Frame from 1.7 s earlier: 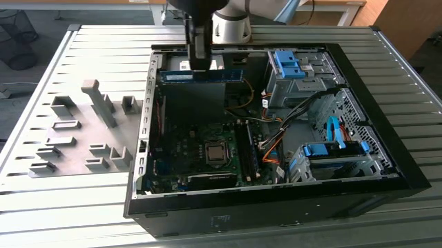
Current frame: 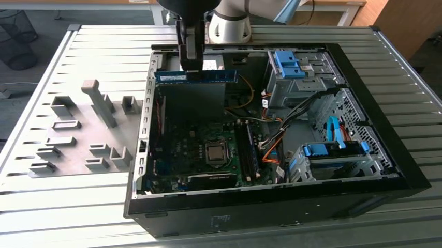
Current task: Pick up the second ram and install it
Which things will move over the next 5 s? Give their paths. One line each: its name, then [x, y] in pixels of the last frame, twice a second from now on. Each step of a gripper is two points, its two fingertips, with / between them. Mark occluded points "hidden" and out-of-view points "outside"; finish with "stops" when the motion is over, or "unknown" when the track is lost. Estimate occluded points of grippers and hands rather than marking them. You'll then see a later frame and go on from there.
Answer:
blue RAM stick: [196, 76] [195, 76] [194, 76] [193, 76] [196, 76] [204, 76] [210, 76] [216, 76] [220, 76] [220, 76] [224, 76]
gripper: [194, 82]/[194, 84] [192, 82]/[192, 84] [191, 82]/[191, 84] [191, 82]/[191, 84] [193, 82]/[193, 84] [201, 82]/[201, 84] [208, 82]/[208, 84] [215, 82]/[215, 84] [216, 82]/[216, 84] [216, 82]/[216, 84] [220, 82]/[220, 84]

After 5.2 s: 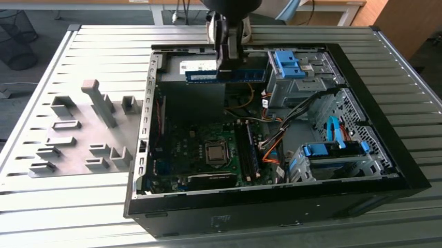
blue RAM stick: [226, 76] [232, 76] [237, 76] stops
gripper: [222, 82]/[222, 84] [229, 82]/[229, 83] [233, 81]/[233, 83] stops

